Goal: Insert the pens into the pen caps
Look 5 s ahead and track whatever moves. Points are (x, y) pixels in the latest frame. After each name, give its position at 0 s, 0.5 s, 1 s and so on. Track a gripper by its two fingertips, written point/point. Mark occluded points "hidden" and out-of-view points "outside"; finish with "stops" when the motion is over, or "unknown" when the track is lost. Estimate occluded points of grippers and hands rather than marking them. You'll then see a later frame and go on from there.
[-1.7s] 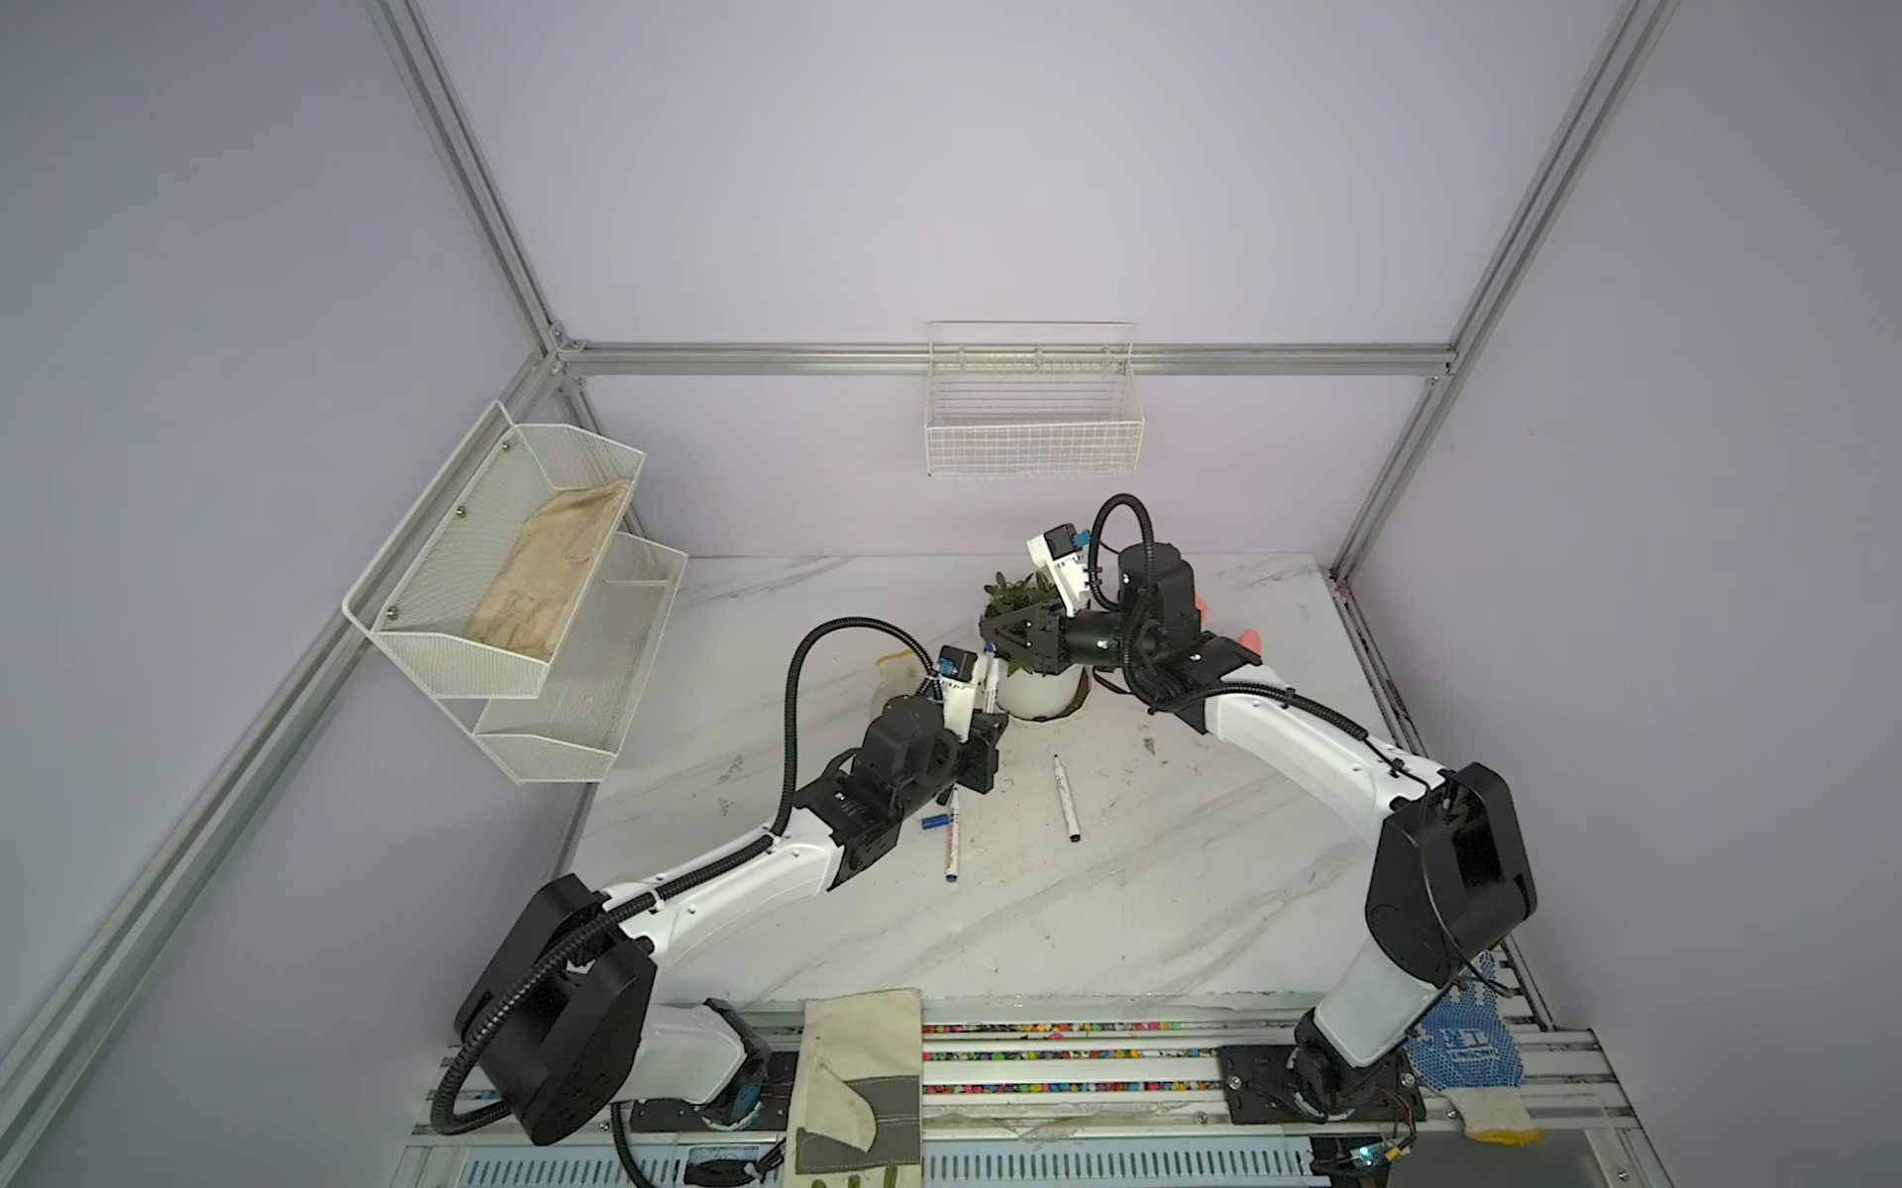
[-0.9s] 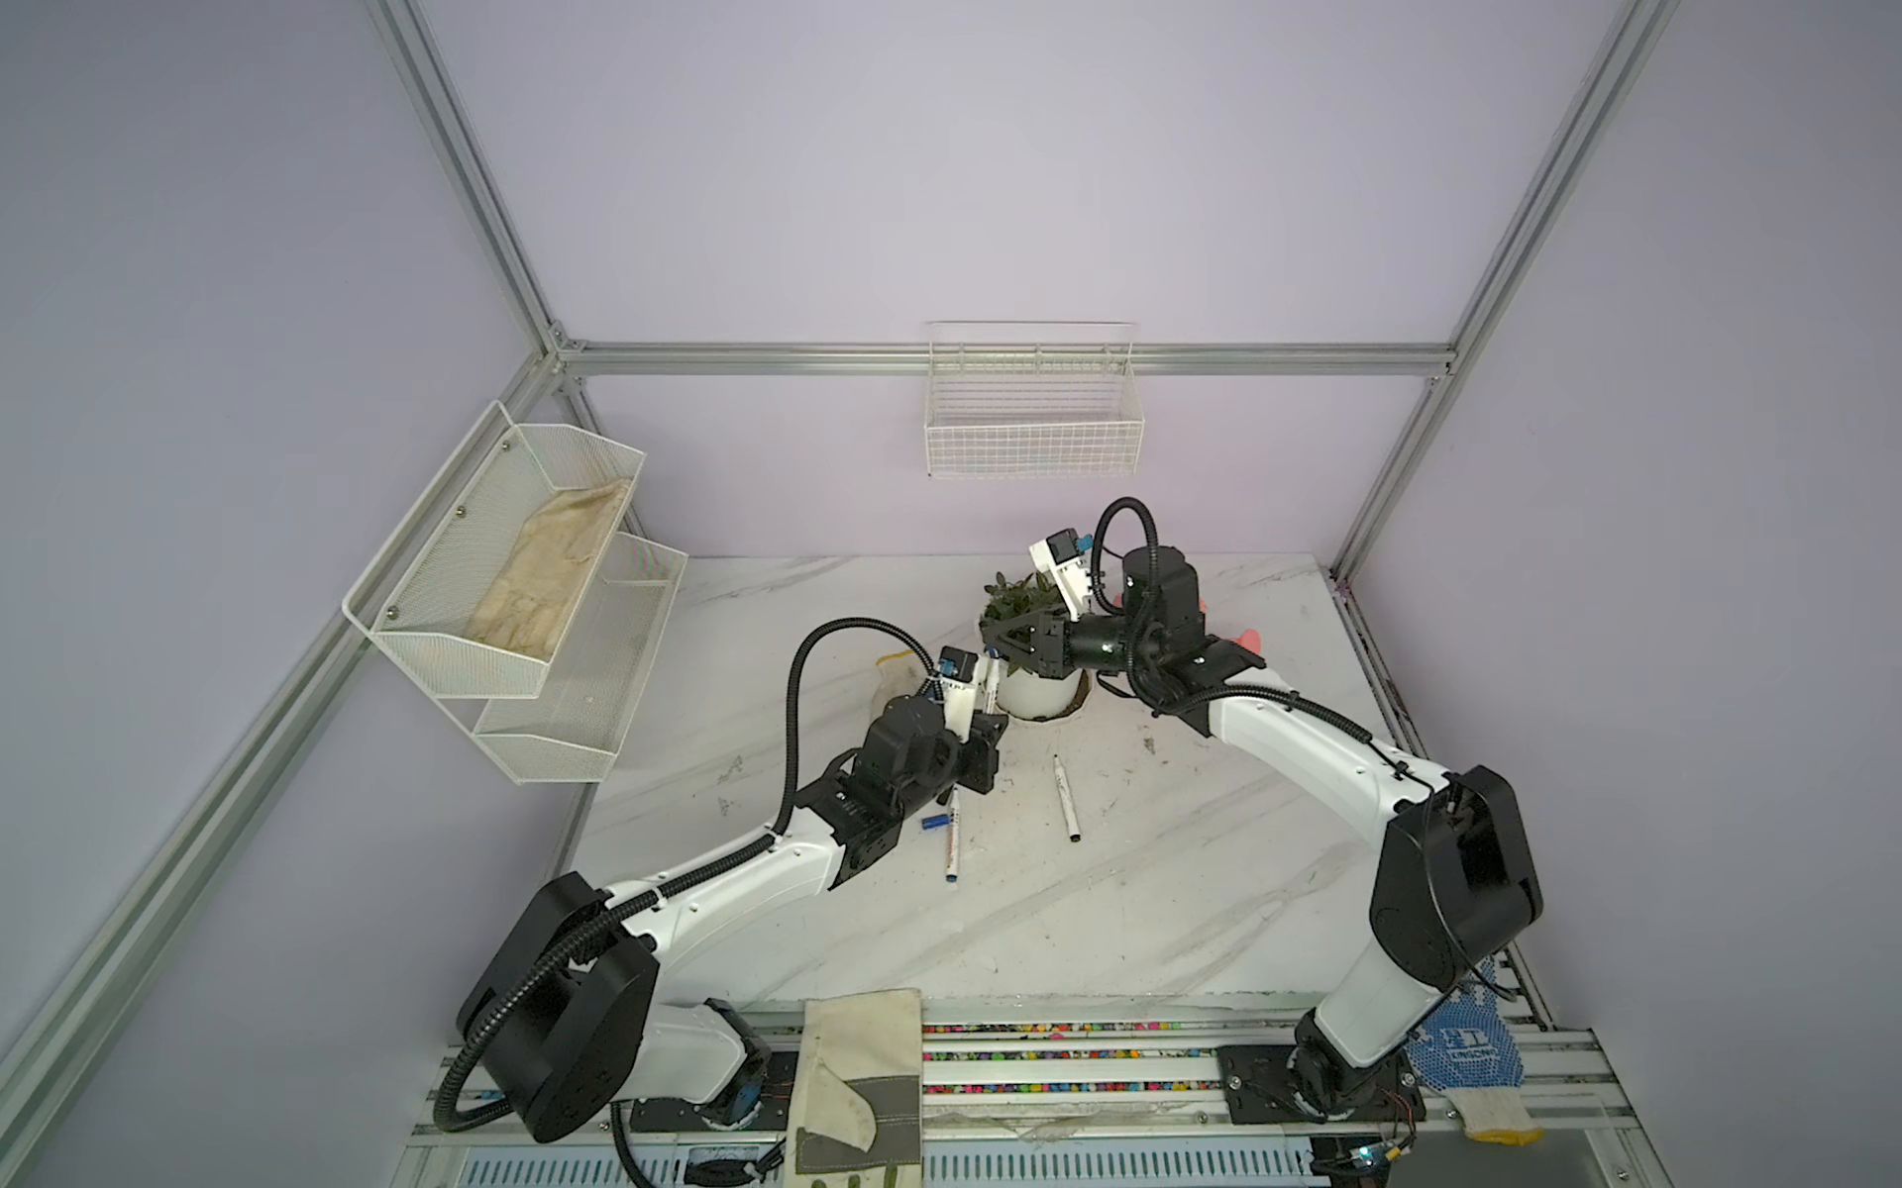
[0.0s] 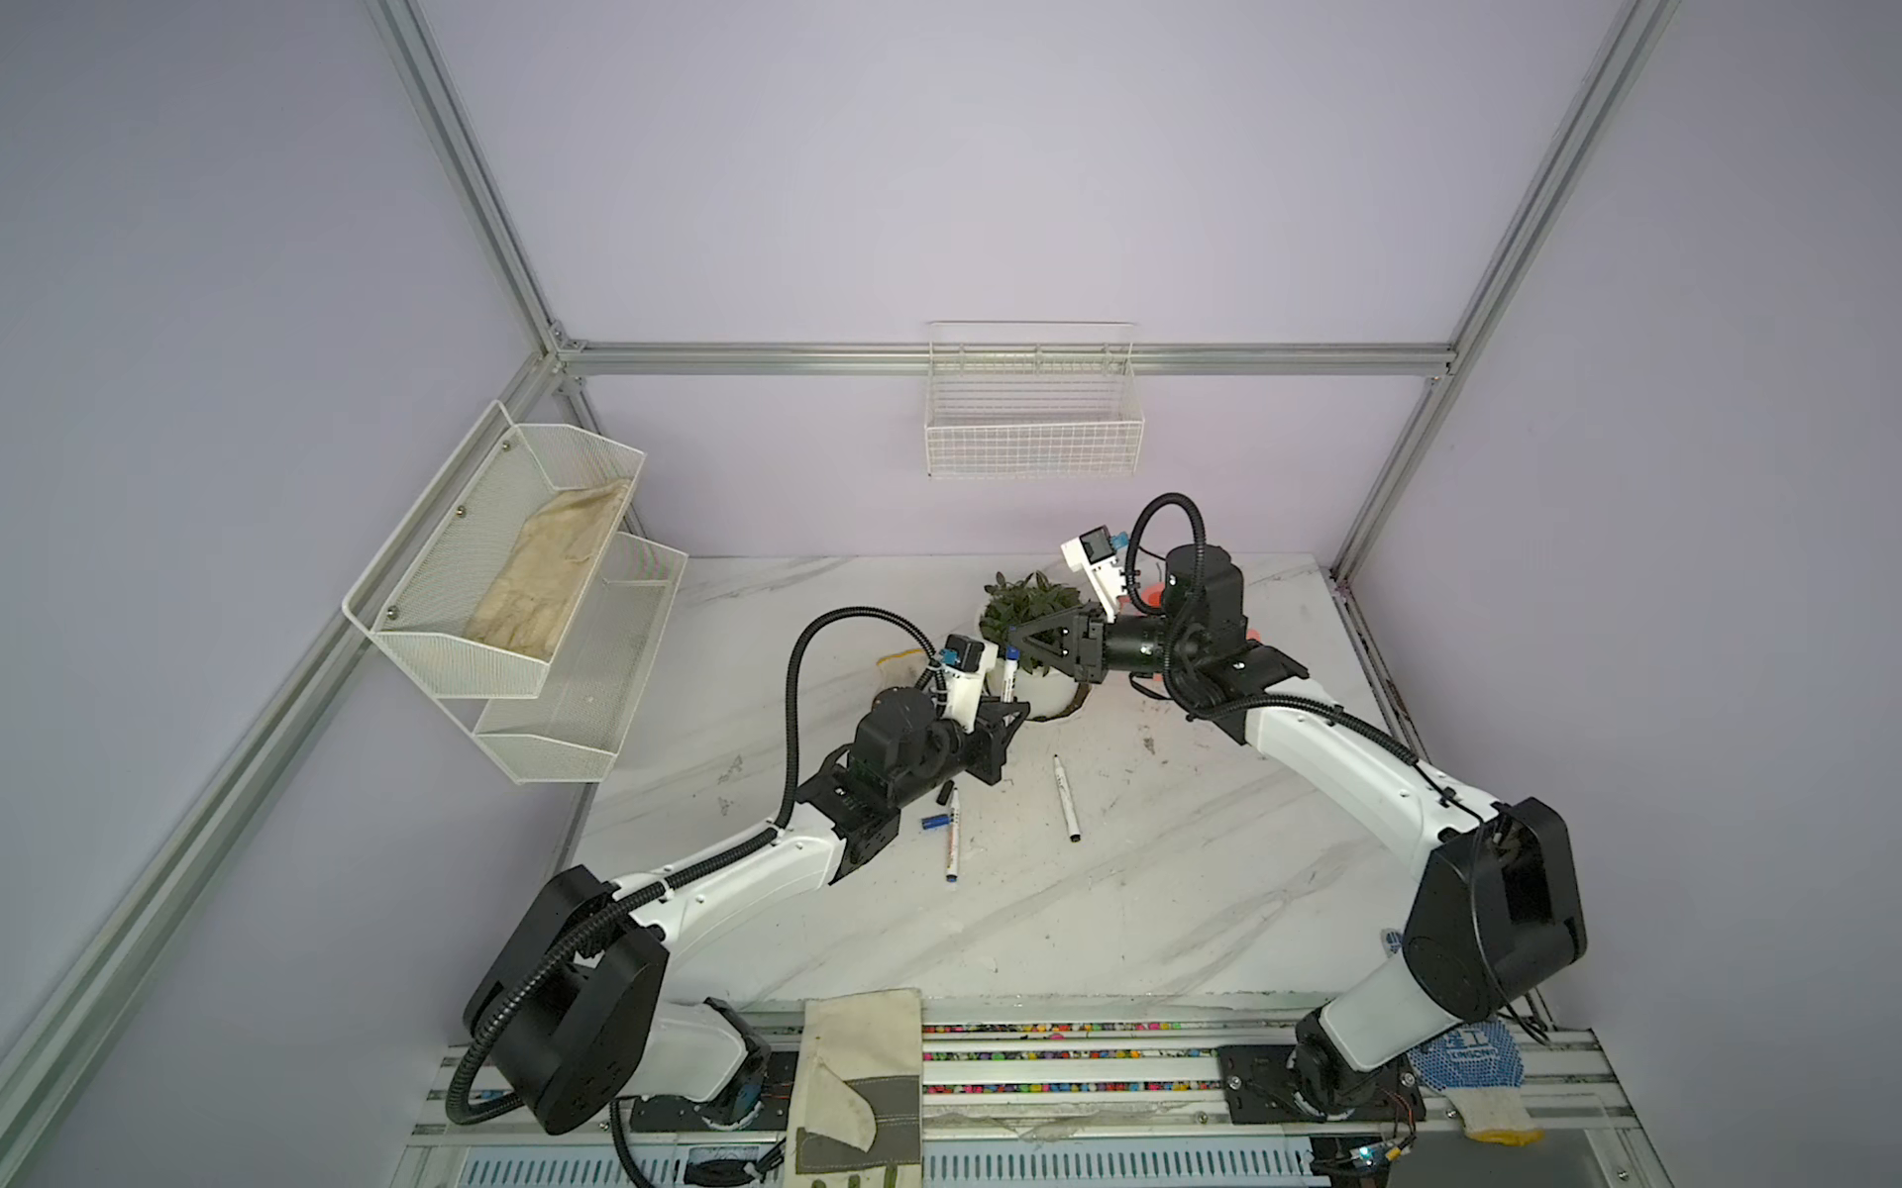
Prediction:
white marker pen: (1004, 692) (999, 698) (997, 690) (995, 683) (993, 685) (994, 690) (995, 695) (996, 698) (972, 698) (909, 585) (949, 616)
blue pen cap: (1010, 647) (1012, 657) (1013, 650) (1007, 640) (1002, 641) (1003, 647) (1004, 653) (1002, 656) (990, 653) (906, 538) (954, 569)
robot's left gripper: (1017, 701)/(1024, 704) (1014, 710)/(1020, 713) (1010, 688)/(1017, 692) (1004, 661)/(1011, 665) (1009, 682)/(1016, 686) (1013, 685)/(1019, 688) (1009, 693)/(1016, 697) (1011, 695)/(1016, 699) (979, 693)/(985, 695) (919, 594)/(926, 595) (979, 633)/(986, 635)
robot's right gripper: (1010, 640)/(1013, 638) (1014, 655)/(1017, 653) (1013, 641)/(1016, 638) (1000, 645)/(1013, 634) (1003, 613)/(1017, 604) (998, 623)/(1004, 619) (1000, 635)/(1004, 633) (994, 637)/(998, 634) (993, 639)/(998, 636) (998, 776)/(999, 775) (1025, 634)/(1039, 626)

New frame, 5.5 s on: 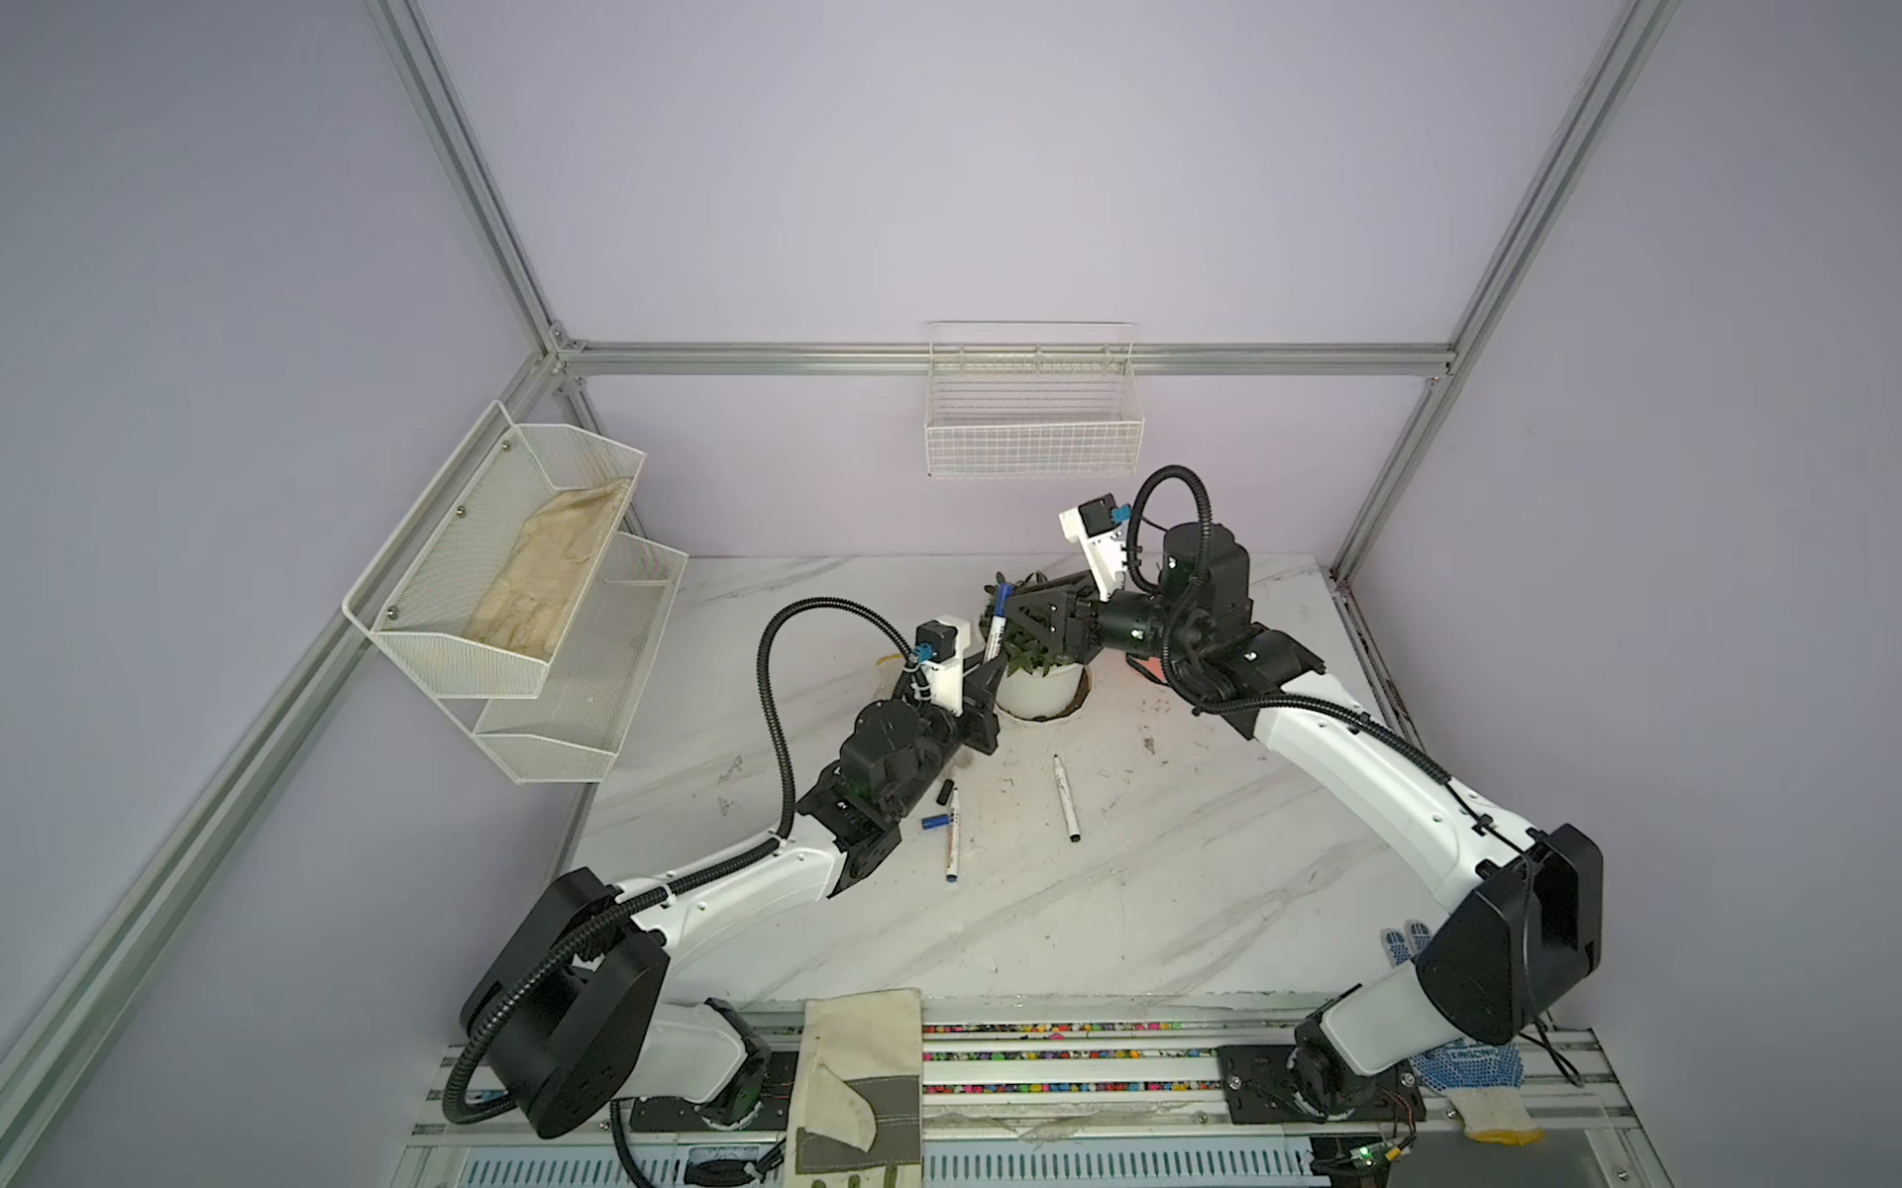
white marker pen: (990, 647) (993, 661) (996, 665) (990, 686) (981, 692) (978, 686) (931, 682) (900, 693) (894, 716) stops
blue pen cap: (1002, 600) (1008, 616) (1010, 621) (999, 642) (993, 650) (987, 644) (937, 646) (906, 647) hidden (898, 689) (898, 689)
robot's left gripper: (997, 655)/(1004, 658) (1006, 665)/(1013, 668) (1004, 661)/(1011, 664) (1008, 681)/(1012, 685) (996, 685)/(1002, 688) (993, 686)/(999, 689) (946, 662)/(952, 663) (894, 714)/(901, 715) (891, 716)/(900, 717) (885, 715)/(911, 718) (943, 797)/(977, 813)
robot's right gripper: (1006, 605)/(1019, 595) (999, 603)/(1008, 598) (1002, 613)/(1006, 610) (989, 635)/(994, 630) (982, 648)/(988, 643) (974, 641)/(980, 636) (1023, 577)/(1049, 566) (1033, 583)/(1062, 575) (1038, 592)/(1068, 585) stops

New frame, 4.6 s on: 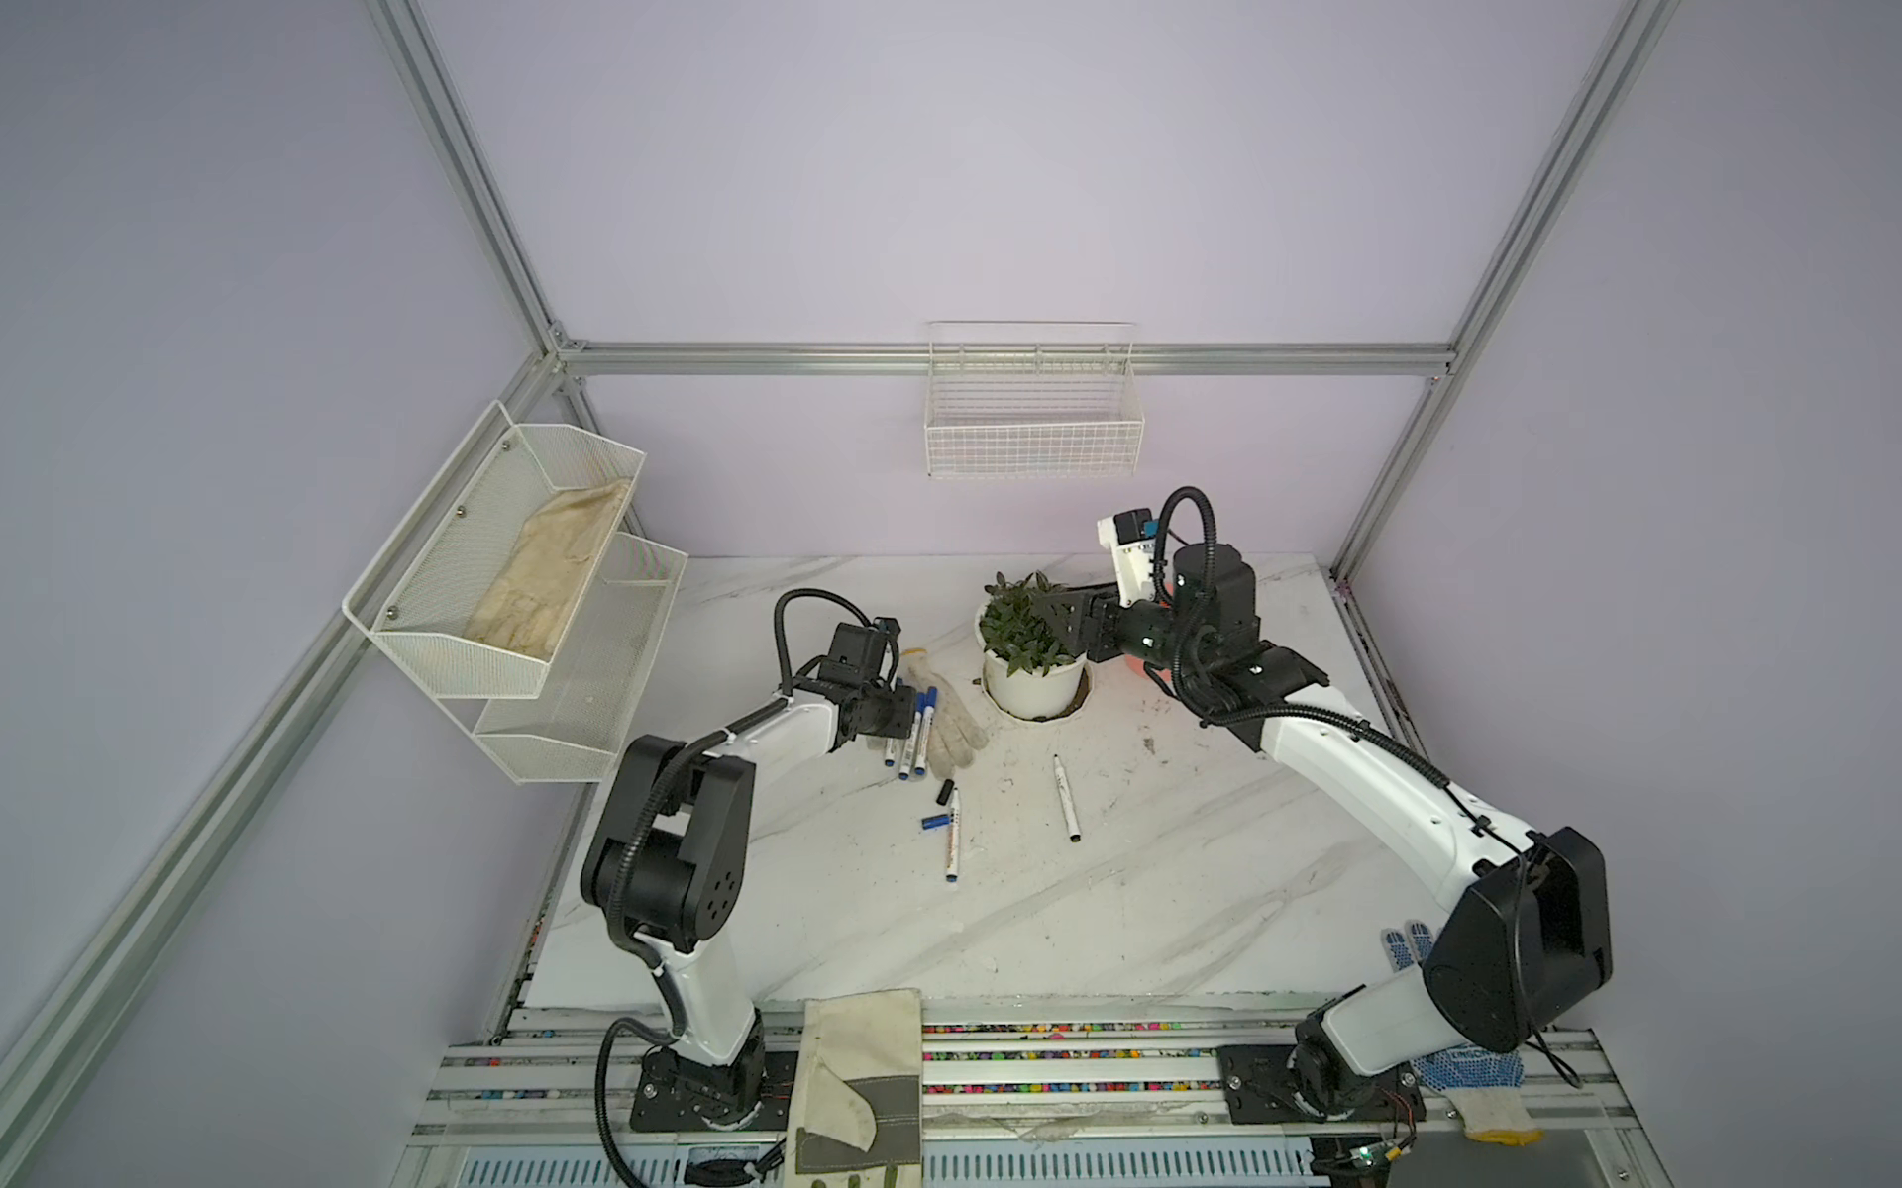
white marker pen: (951, 838) (951, 838) hidden hidden hidden (996, 678) (998, 683) (996, 681) (994, 683) (993, 686) hidden
robot's left gripper: (889, 708)/(915, 712) (941, 818)/(978, 834) (934, 846)/(966, 859) (972, 850)/(976, 852) (996, 770)/(1001, 772) (998, 691)/(1003, 693) (1003, 690)/(1008, 692) (999, 686)/(1015, 691) (1003, 693)/(1014, 698) (950, 673)/(957, 673) (841, 709)/(848, 705)
robot's right gripper: (1039, 601)/(1069, 594) (1041, 601)/(1071, 593) (1042, 601)/(1071, 594) (1044, 601)/(1075, 594) (1043, 620)/(1073, 611) (1009, 633)/(1033, 621) (989, 643)/(1004, 636) (990, 647)/(995, 644) (986, 655)/(991, 652) (983, 683)/(999, 673) (924, 780)/(944, 756)

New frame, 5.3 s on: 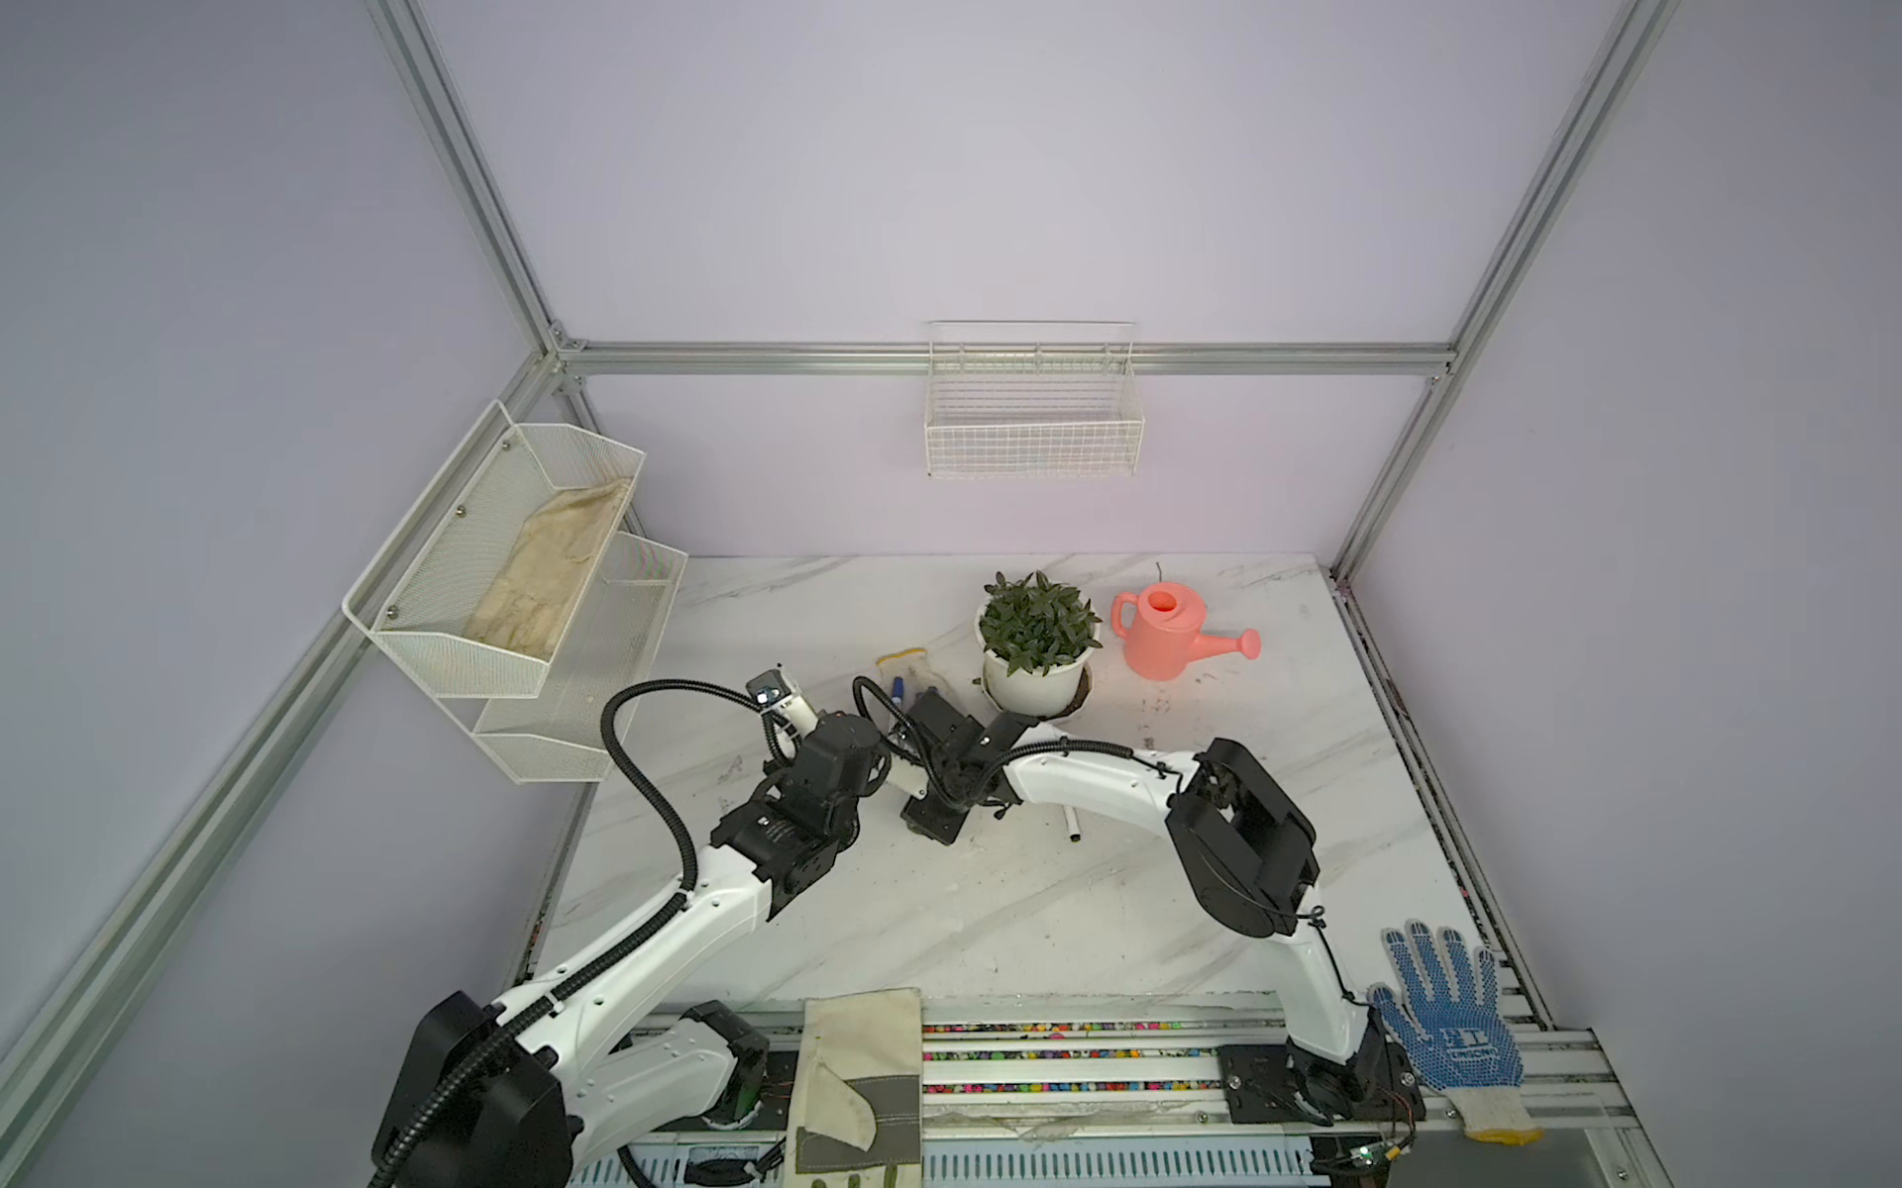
blue pen cap: hidden hidden hidden (954, 858) hidden hidden (978, 799) (972, 789) (962, 775) (953, 767) hidden
robot's right gripper: (913, 826)/(927, 800) (914, 826)/(923, 808) (976, 845)/(986, 824) (986, 857)/(1002, 824) (959, 869)/(971, 837) (988, 847)/(990, 840) (1005, 803)/(1017, 776) (996, 806)/(1006, 795) (969, 786)/(976, 779) (956, 768)/(972, 755) (937, 750)/(949, 741)

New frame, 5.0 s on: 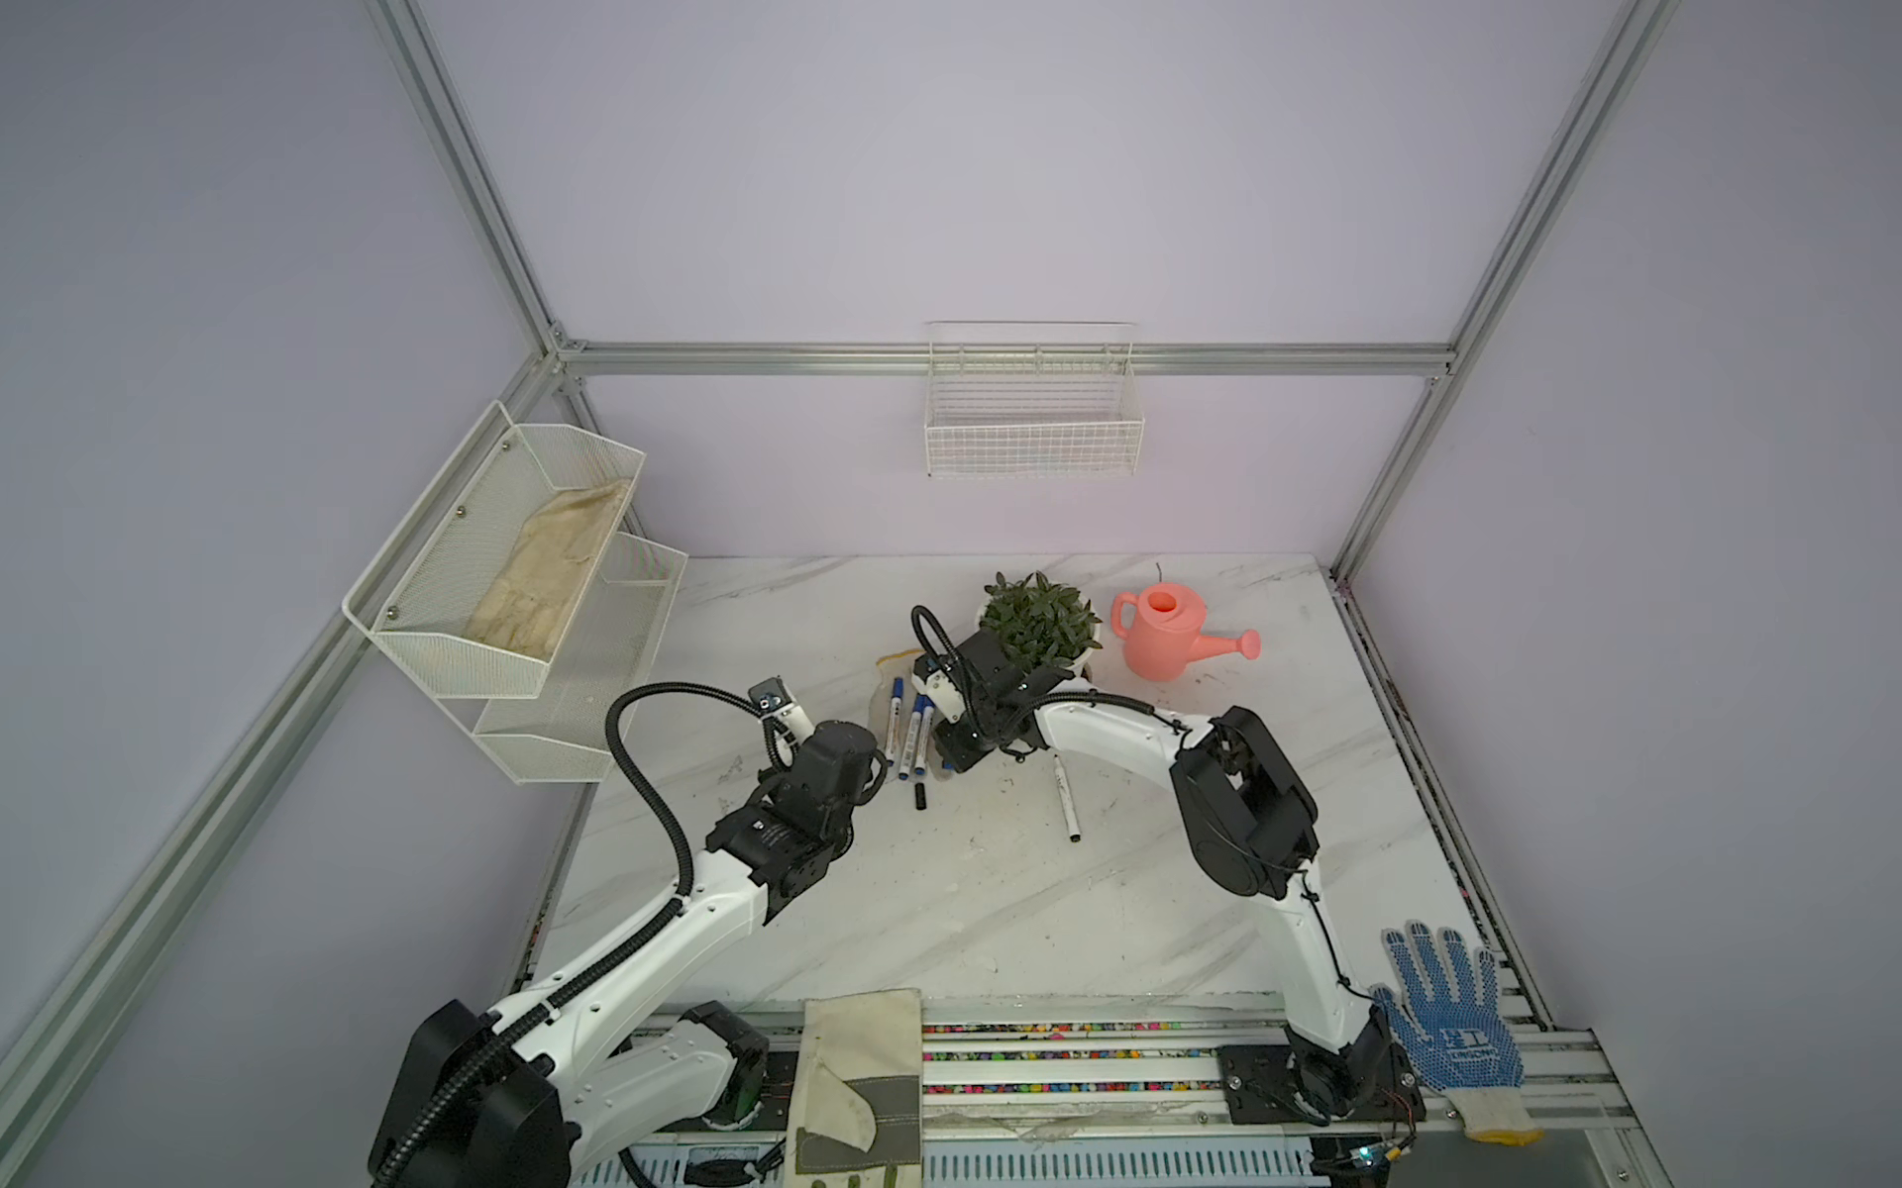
white marker pen: hidden hidden hidden hidden hidden hidden hidden (900, 689) (972, 692) stops
black pen cap: (918, 796) (924, 810) (935, 821) stops
robot's left gripper: (811, 735)/(818, 732) (810, 736)/(817, 732) (818, 741)/(825, 737) (820, 738)/(828, 735) (820, 738)/(828, 735) (821, 739)/(828, 736) (826, 740)/(834, 737) (913, 707)/(920, 707) (985, 709)/(991, 712) stops
robot's right gripper: (937, 750)/(949, 741) (946, 776)/(955, 767) (981, 778)/(999, 762) (1029, 790)/(1050, 779) (1034, 794)/(1055, 783) (1040, 797)/(1057, 789) (1043, 791)/(1050, 787) (1019, 668)/(1026, 665) (1003, 622)/(1007, 620) (991, 630)/(994, 627) (990, 628)/(992, 625)

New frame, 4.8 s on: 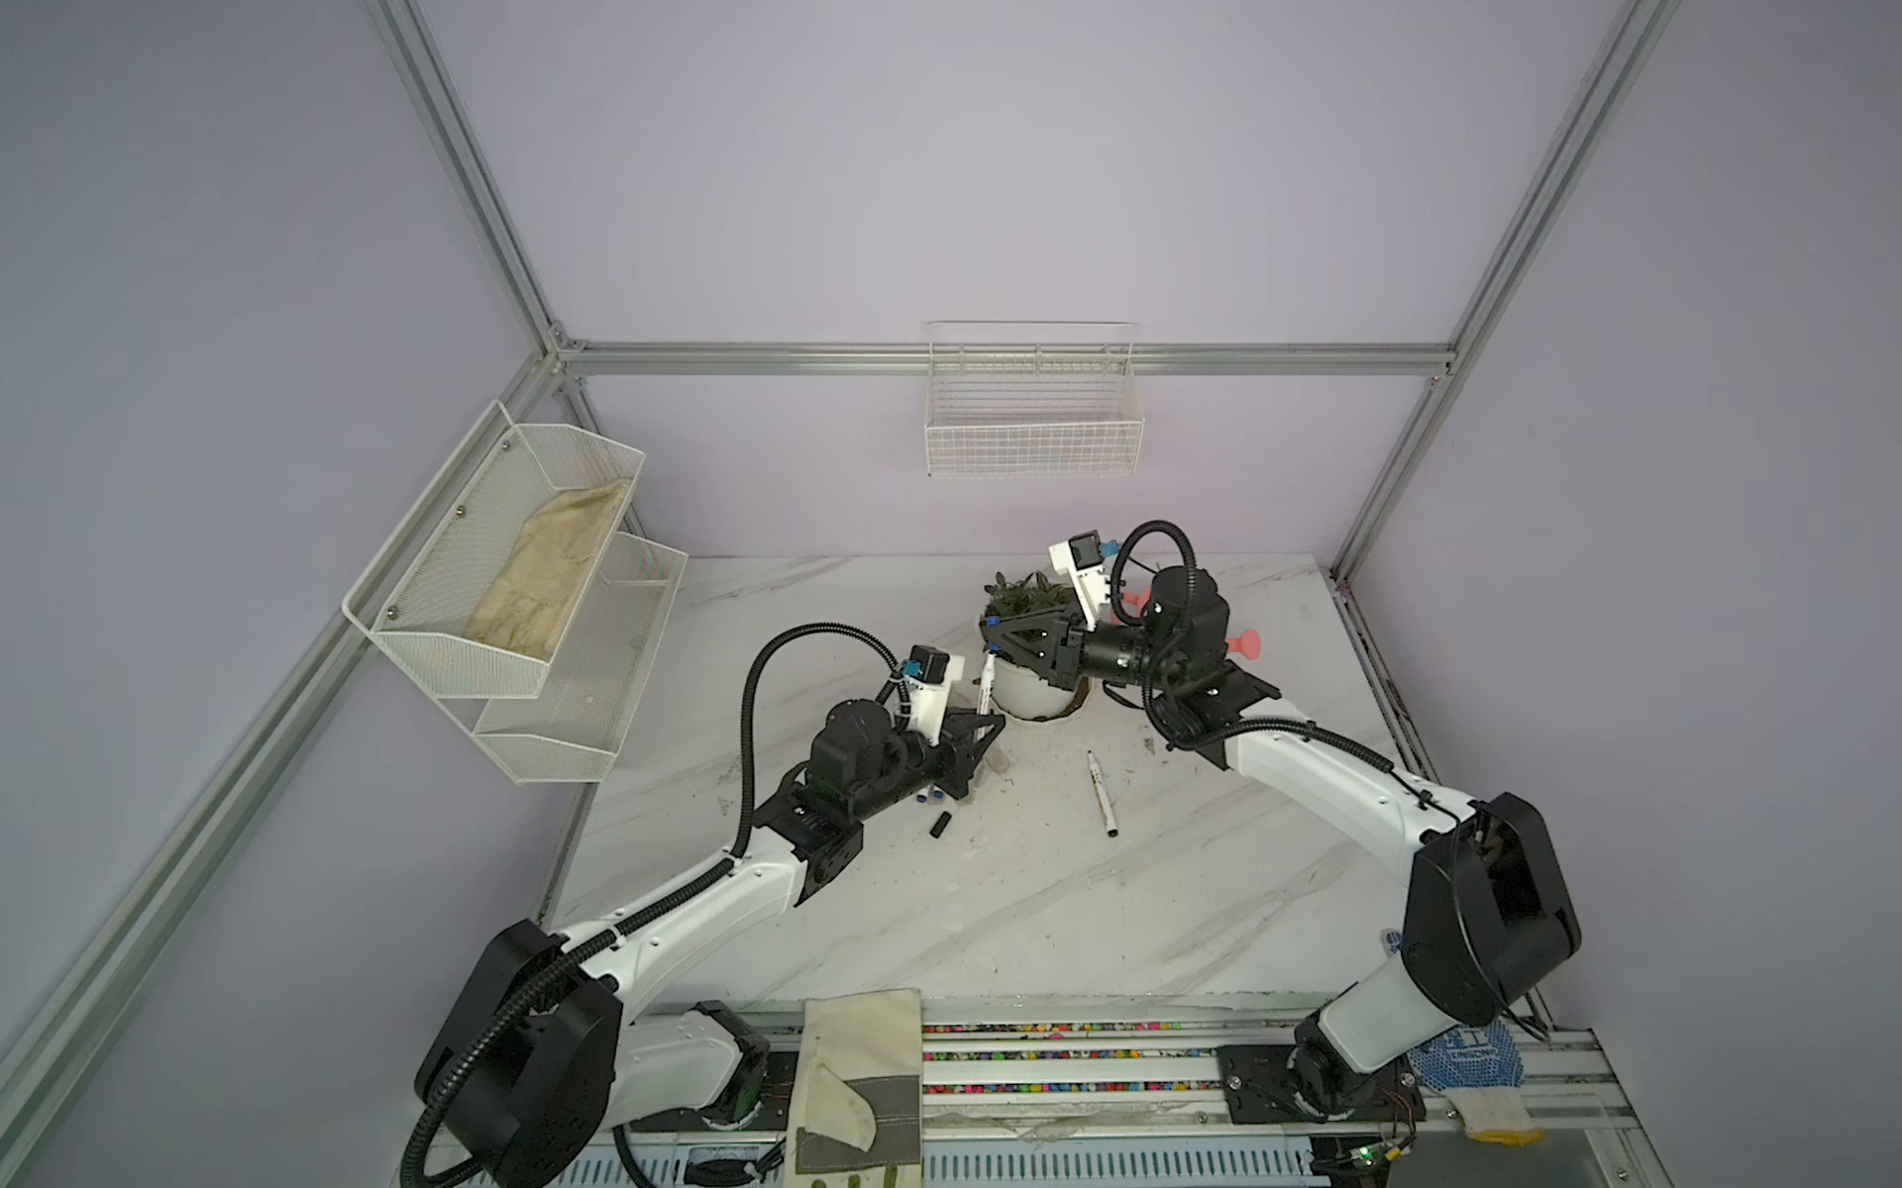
blue pen cap: (990, 627) (990, 626) (990, 636) (990, 629) (990, 622) (1002, 633) (1016, 647) (1019, 653) (1004, 659) (997, 647) (984, 647)
robot's left gripper: (996, 717)/(1002, 720) (997, 718)/(1002, 721) (996, 717)/(1002, 721) (1005, 707)/(1010, 710) (1004, 678)/(1010, 681) (1022, 693)/(1028, 696) (1021, 698)/(1028, 702) (1017, 702)/(1024, 706) (989, 699)/(996, 703) stops
robot's right gripper: (990, 632)/(992, 629) (990, 627)/(992, 624) (986, 642)/(989, 639) (990, 646)/(993, 643) (992, 659)/(1001, 646) (1014, 598)/(1032, 585) (1001, 619)/(1009, 612) (999, 641)/(1004, 637) (986, 654)/(991, 650) (975, 645)/(980, 641) (969, 651)/(975, 645)

